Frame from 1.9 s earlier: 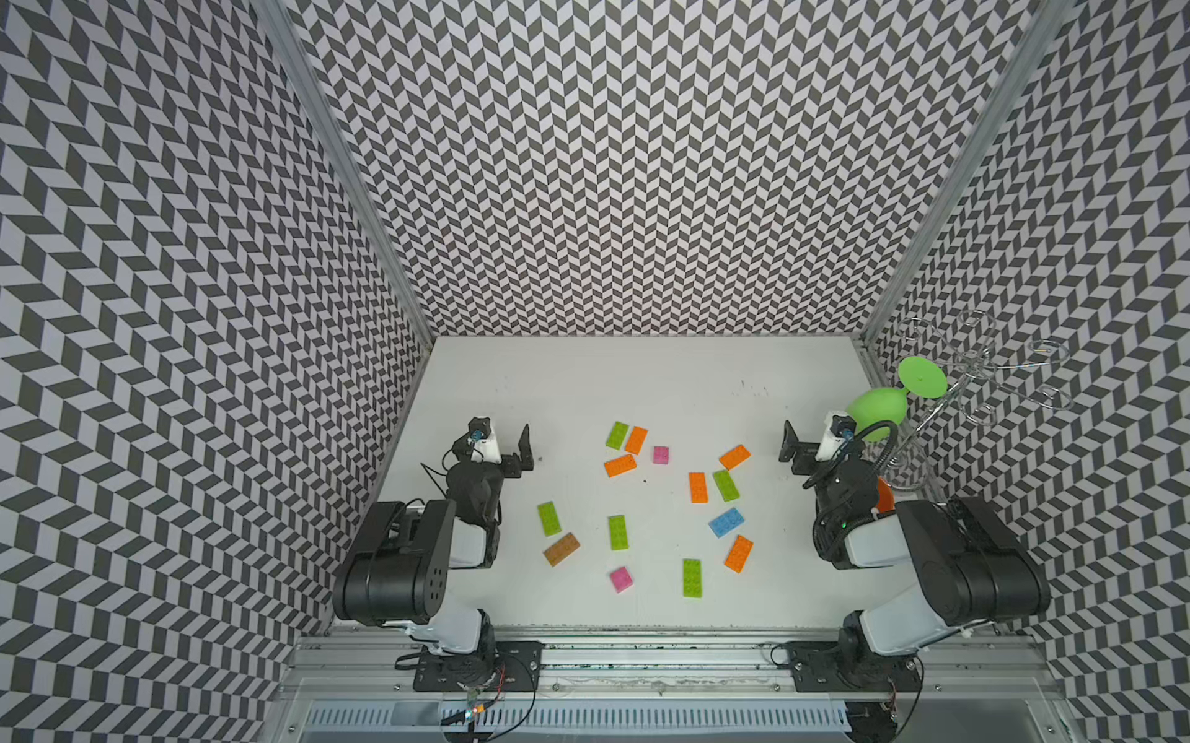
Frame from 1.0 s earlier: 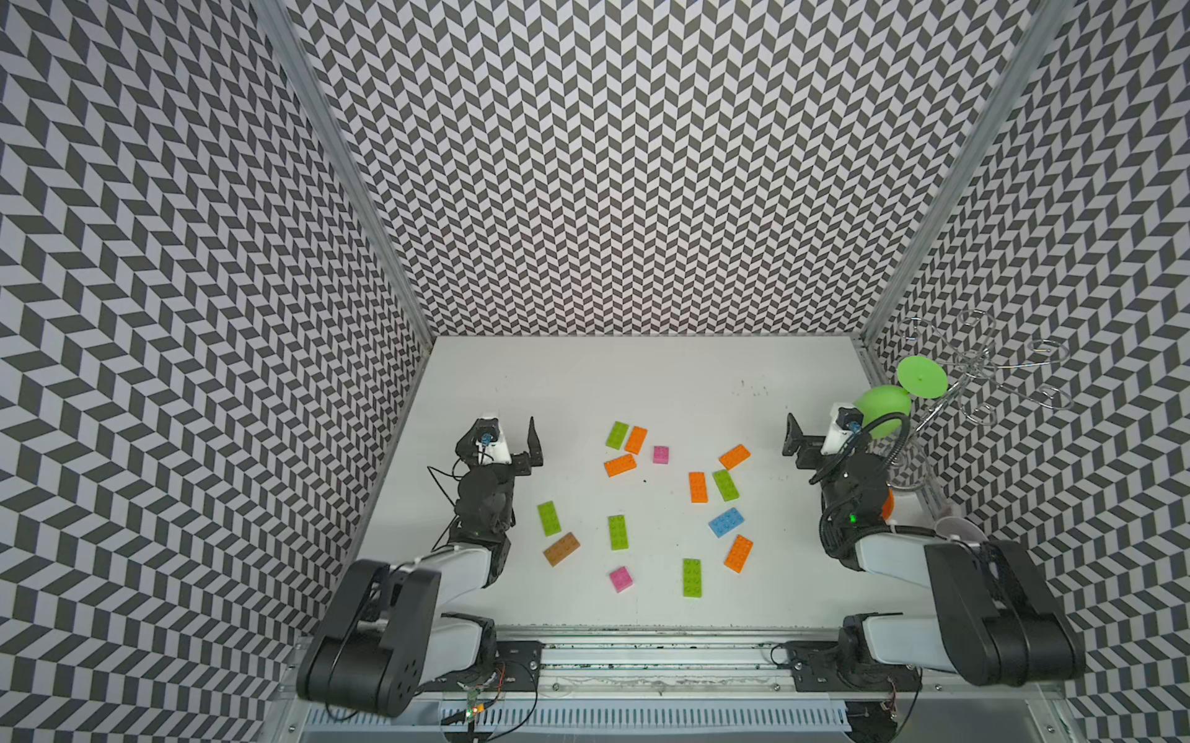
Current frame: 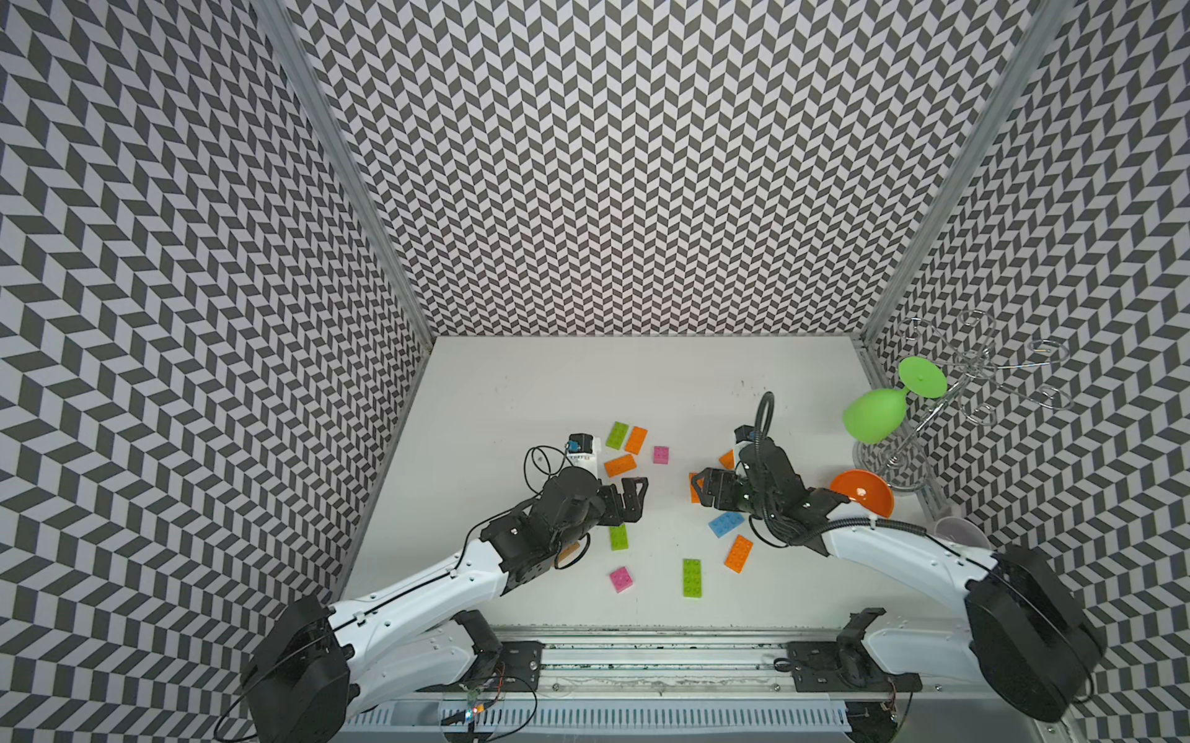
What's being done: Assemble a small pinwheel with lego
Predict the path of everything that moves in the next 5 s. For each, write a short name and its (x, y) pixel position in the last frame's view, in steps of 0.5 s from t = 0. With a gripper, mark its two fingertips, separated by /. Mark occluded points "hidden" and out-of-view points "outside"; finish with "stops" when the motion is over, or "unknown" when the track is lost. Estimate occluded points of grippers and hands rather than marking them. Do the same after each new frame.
orange lego brick: (697, 487) (697, 487) (697, 487) hidden hidden (666, 511) (666, 511) (666, 511) (666, 511) (666, 511) hidden
left gripper: (625, 481)/(647, 479) (614, 476)/(632, 476) (605, 467)/(626, 471) (591, 460)/(612, 465) (583, 464)/(605, 468) (594, 472)/(618, 476) (608, 473)/(632, 476) (613, 472)/(637, 477) (602, 467)/(626, 473) stops
right gripper: (690, 479)/(708, 472) (684, 489)/(708, 485) (687, 490)/(707, 486) (670, 502)/(689, 500) (656, 513)/(675, 510) (671, 533)/(694, 529) (676, 564)/(702, 562) (680, 583)/(702, 581) (673, 583)/(693, 580) (668, 567)/(688, 562) (667, 556)/(688, 550)

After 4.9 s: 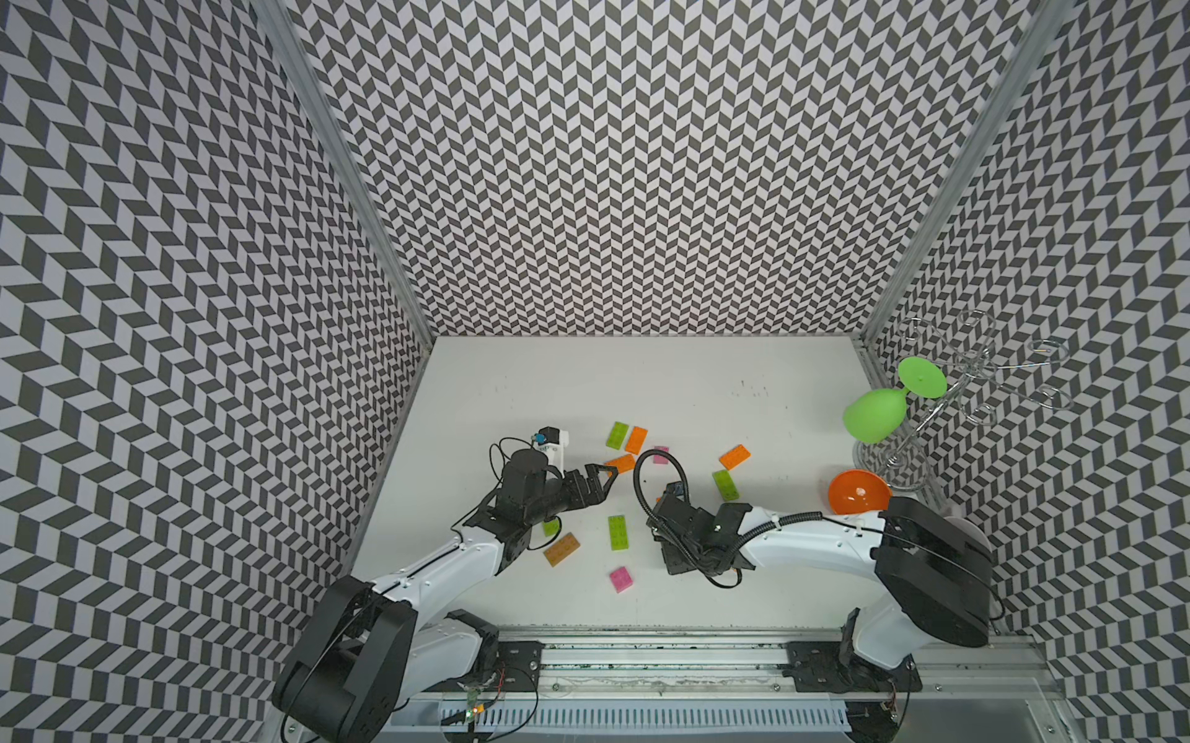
left gripper: (593, 464)/(617, 470) (593, 464)/(617, 470) (593, 464)/(617, 470) (593, 464)/(617, 470) (592, 463)/(616, 468) (590, 460)/(614, 463) (628, 480)/(646, 486) (666, 496)/(680, 503) (655, 470)/(672, 478) stops
right gripper: (667, 557)/(688, 552) (667, 553)/(688, 547) (668, 549)/(689, 543) (670, 547)/(691, 540) (670, 545)/(692, 538) (668, 543)/(693, 535) (694, 518)/(719, 512) (716, 490)/(741, 485) stops

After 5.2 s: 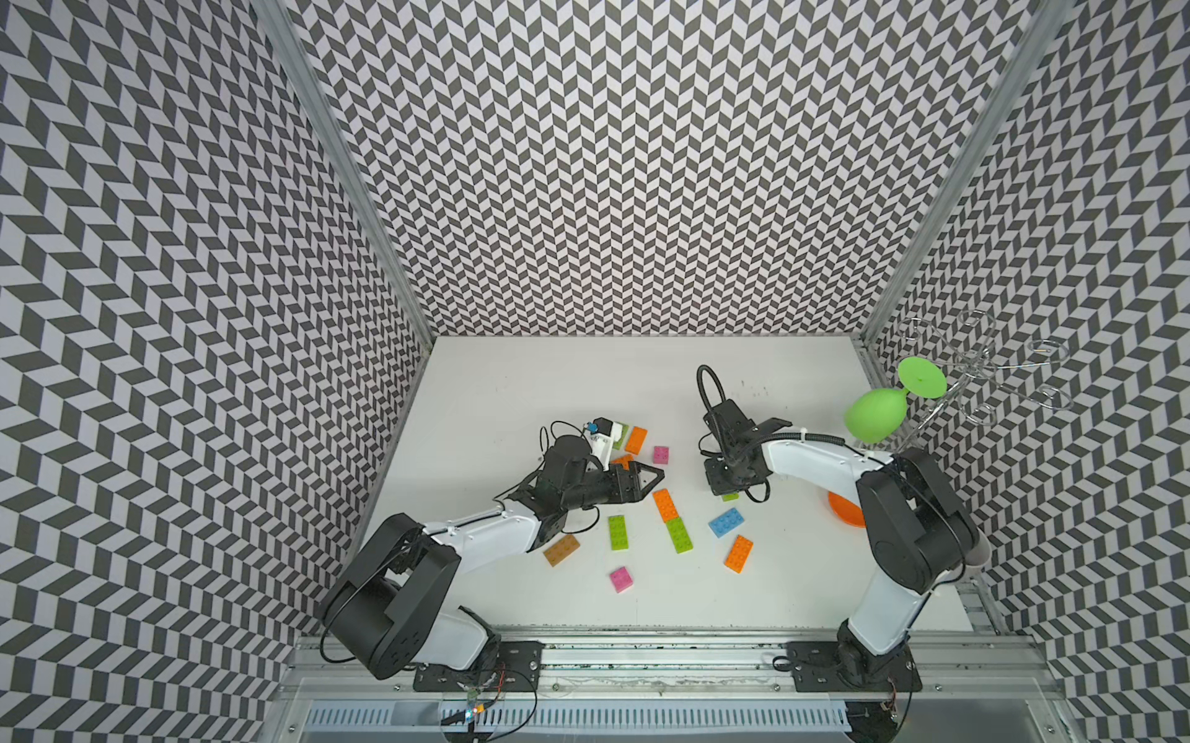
left gripper: (649, 464)/(666, 474) (636, 466)/(654, 474) (619, 464)/(640, 472) (638, 481)/(654, 489) (638, 481)/(654, 489) (637, 480)/(653, 488) (634, 479)/(651, 487) (610, 477)/(629, 484) (586, 475)/(607, 480) stops
right gripper: (714, 489)/(734, 481) (714, 490)/(734, 483) (718, 490)/(740, 485) (720, 492)/(740, 485) (720, 492)/(740, 485) (720, 492)/(740, 485) (720, 492)/(740, 485) (700, 505)/(721, 497) (681, 517)/(701, 510) (669, 521)/(689, 513) (666, 520)/(687, 513)

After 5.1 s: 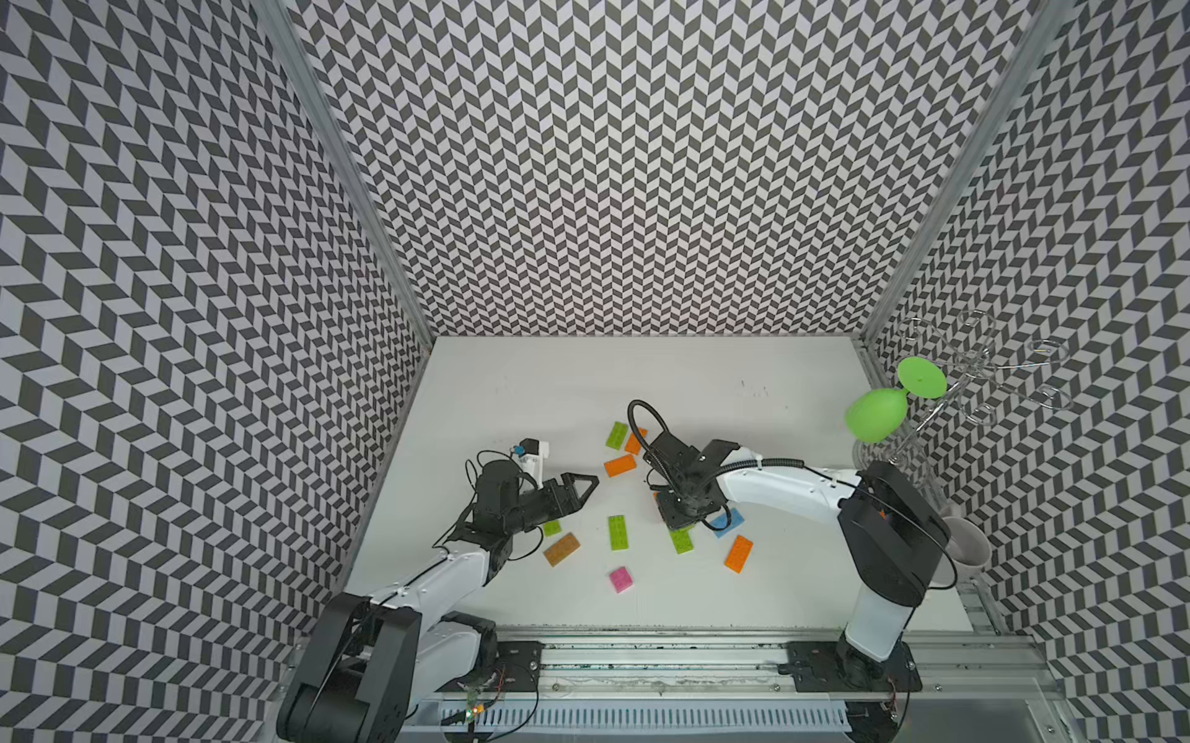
left gripper: (578, 474)/(601, 479) (593, 481)/(615, 489) (594, 481)/(616, 489) (594, 481)/(617, 489) (596, 482)/(618, 490) (600, 487)/(621, 495) (602, 486)/(622, 491) (617, 484)/(636, 490) (661, 514)/(675, 522) (682, 532)/(694, 540) (679, 528)/(692, 535)
right gripper: (666, 520)/(686, 513) (666, 520)/(686, 513) (665, 521)/(685, 513) (664, 521)/(685, 513) (664, 522)/(684, 513) (662, 522)/(684, 513) (652, 512)/(677, 504) (679, 506)/(705, 499) (705, 521)/(730, 512) stops

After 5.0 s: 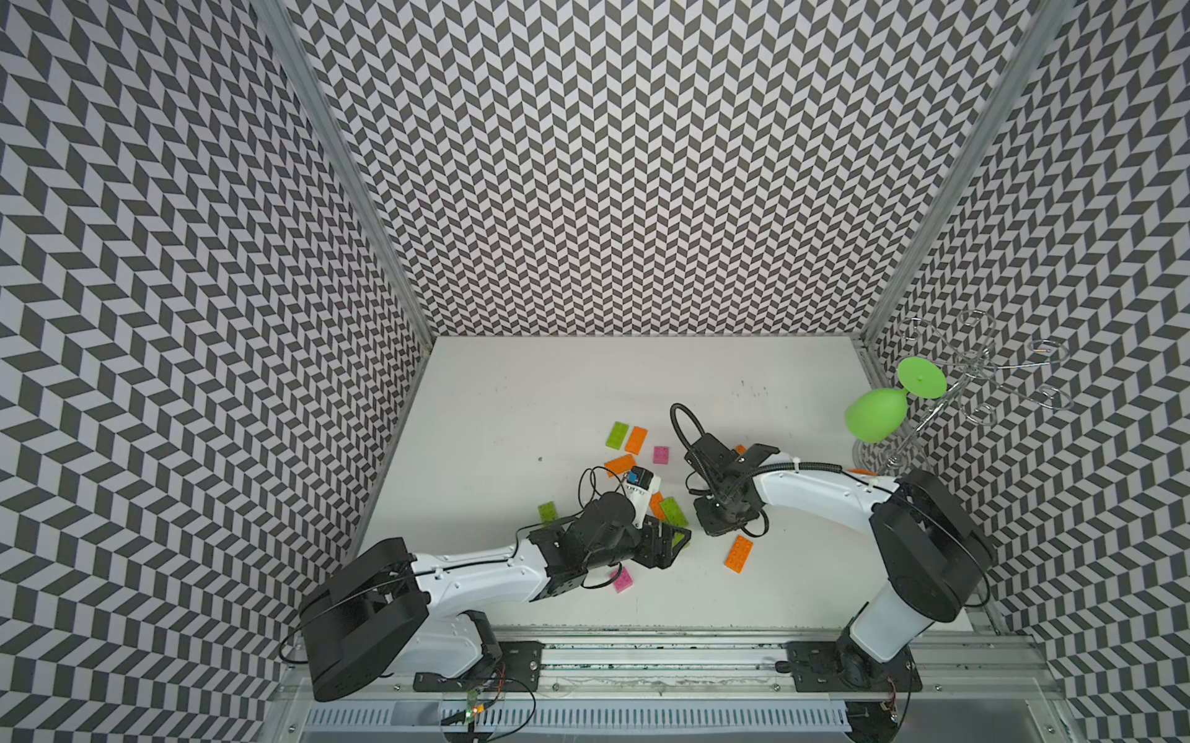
blue lego brick: hidden hidden hidden hidden (783, 524) (783, 524) (783, 524) hidden hidden (736, 427) (669, 383)
left gripper: (679, 528)/(692, 535) (660, 515)/(675, 520) (645, 505)/(662, 511) (634, 498)/(653, 503) (612, 477)/(632, 483) (674, 504)/(685, 511) (755, 518)/(750, 537) (779, 518)/(769, 537) (786, 502)/(774, 518) (737, 428)/(732, 440) (667, 388)/(670, 398)
right gripper: (705, 529)/(727, 520) (703, 533)/(725, 524) (703, 533)/(725, 524) (699, 524)/(723, 516) (681, 494)/(705, 487) (761, 500)/(782, 504) (812, 479)/(825, 466) (837, 474)/(852, 458) (854, 469)/(869, 448) (814, 449)/(820, 418) (706, 417)/(704, 387)

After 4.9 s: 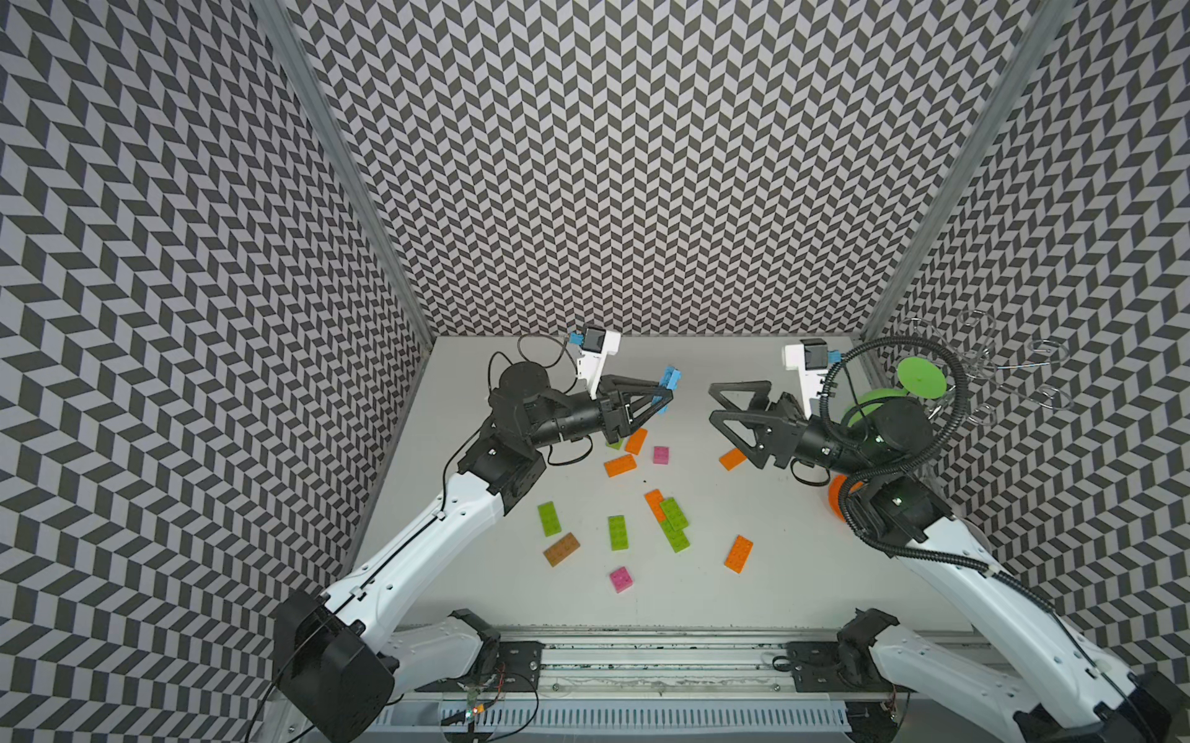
blue lego brick: (669, 381) (670, 392) (677, 404) (677, 409) (699, 407) hidden hidden hidden hidden hidden hidden
left gripper: (667, 386)/(671, 396) (665, 396)/(668, 409) (673, 406)/(675, 427) (673, 403)/(677, 440) (578, 408)/(616, 424) (552, 412)/(591, 421) (549, 415)/(586, 422) (555, 423)/(589, 431) (577, 441)/(606, 449) (599, 459)/(624, 467) (612, 470)/(634, 477)
right gripper: (710, 416)/(710, 388) (688, 419)/(681, 382) (677, 415)/(670, 390) (675, 411)/(671, 392) (684, 426)/(699, 415) (691, 479)/(700, 468) (694, 506)/(704, 496) (694, 519)/(706, 509) (689, 511)/(703, 501) (685, 503)/(701, 492) (682, 498)/(699, 487)

